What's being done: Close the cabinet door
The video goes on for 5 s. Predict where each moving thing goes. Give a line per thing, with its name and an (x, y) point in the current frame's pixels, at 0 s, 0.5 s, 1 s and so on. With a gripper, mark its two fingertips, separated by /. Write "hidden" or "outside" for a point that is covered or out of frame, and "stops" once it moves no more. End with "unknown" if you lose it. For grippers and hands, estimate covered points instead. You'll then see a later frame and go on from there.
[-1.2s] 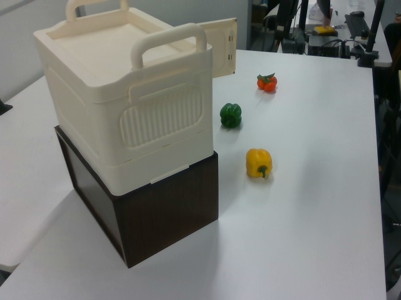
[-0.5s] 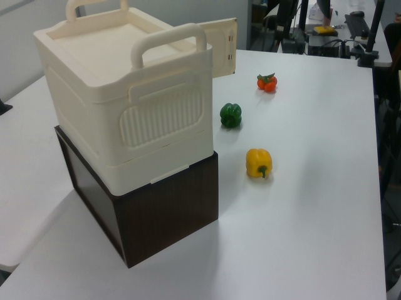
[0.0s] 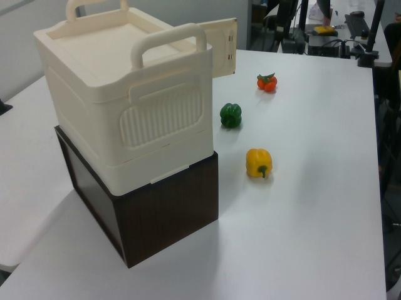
cream plastic cabinet door: (200, 52) (200, 52) (200, 52) (200, 52) (200, 52) (202, 53) (205, 57) (203, 65) (191, 74) (184, 77) hidden
gripper: (285, 34)/(279, 40) (276, 40)/(275, 41) (264, 33)/(264, 33) (235, 25)/(235, 25) (221, 35)/(221, 34) (213, 50)/(213, 50) (209, 61)/(209, 61) (203, 73)/(203, 73) (201, 86)/(201, 85) (192, 96)/(192, 96) (189, 98)/(189, 98)

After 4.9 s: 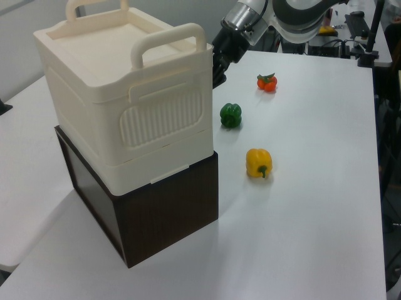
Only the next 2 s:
gripper: (191, 100)/(191, 100) (188, 99)/(187, 99) (223, 108)/(221, 108) (271, 85)/(261, 94) (287, 61)/(274, 70)

